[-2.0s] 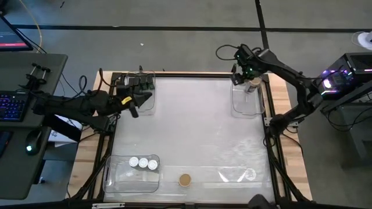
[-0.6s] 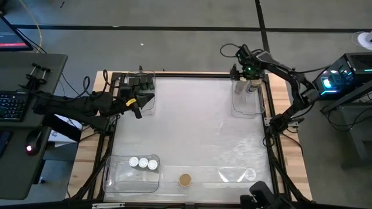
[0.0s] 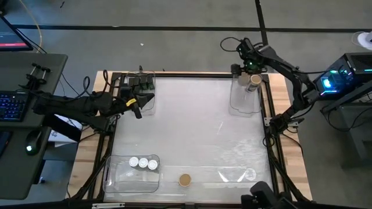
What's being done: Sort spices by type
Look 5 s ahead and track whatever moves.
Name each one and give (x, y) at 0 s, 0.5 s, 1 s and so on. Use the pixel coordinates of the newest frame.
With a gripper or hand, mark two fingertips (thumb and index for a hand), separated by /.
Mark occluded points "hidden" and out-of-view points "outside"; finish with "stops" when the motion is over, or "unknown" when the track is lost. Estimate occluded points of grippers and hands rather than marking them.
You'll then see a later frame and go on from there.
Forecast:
robot's left gripper: (154, 94)/(154, 94) (154, 95)/(154, 95) (154, 95)/(154, 95) (157, 106)/(157, 106) (157, 109)/(157, 109) stops
robot's right gripper: (239, 74)/(250, 74) (241, 78)/(250, 78) (223, 75)/(230, 74) (188, 125)/(190, 120) (187, 136)/(191, 130) (189, 143)/(195, 131) (185, 165)/(187, 151) (185, 186)/(182, 169) (184, 187)/(180, 169) (186, 189)/(182, 172) (182, 180)/(181, 168)

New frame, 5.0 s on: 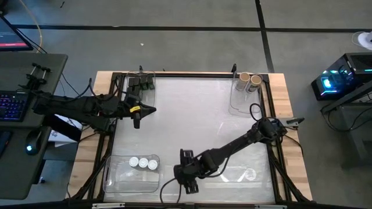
robot's left gripper: (156, 109)/(156, 109) (156, 109)/(156, 109) (157, 110)/(157, 110) (169, 105)/(169, 105) (175, 109)/(175, 109) (175, 106)/(175, 106) (175, 109)/(175, 109) stops
robot's right gripper: (182, 180)/(181, 168) (199, 124)/(203, 113) (240, 94)/(251, 91) (234, 86)/(243, 83) (230, 100)/(239, 96) (238, 112)/(247, 107) (235, 108)/(244, 104) (241, 93)/(251, 91) (235, 93)/(244, 95) stops

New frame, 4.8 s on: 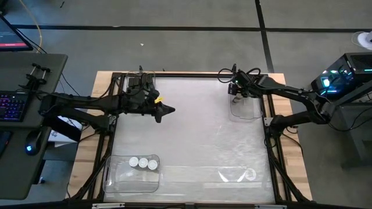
robot's left gripper: (175, 110)/(175, 110) (175, 110)/(175, 110) (172, 104)/(172, 104) (154, 104)/(154, 104) (143, 106)/(143, 106) (147, 112)/(147, 112) stops
robot's right gripper: (235, 91)/(246, 93) (234, 92)/(246, 93) (241, 89)/(253, 90) (228, 86)/(232, 85) (225, 92)/(225, 92) (225, 112)/(225, 112) (243, 118)/(243, 118) (235, 121)/(235, 121) (232, 120)/(232, 120) (231, 123)/(231, 123) (229, 126)/(229, 126)

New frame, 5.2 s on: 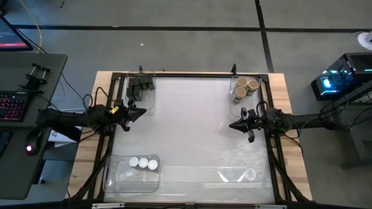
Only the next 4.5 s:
human hand: outside outside outside outside outside outside outside (8, 159)/(20, 150) (17, 150)/(26, 140) (23, 143)/(31, 133)

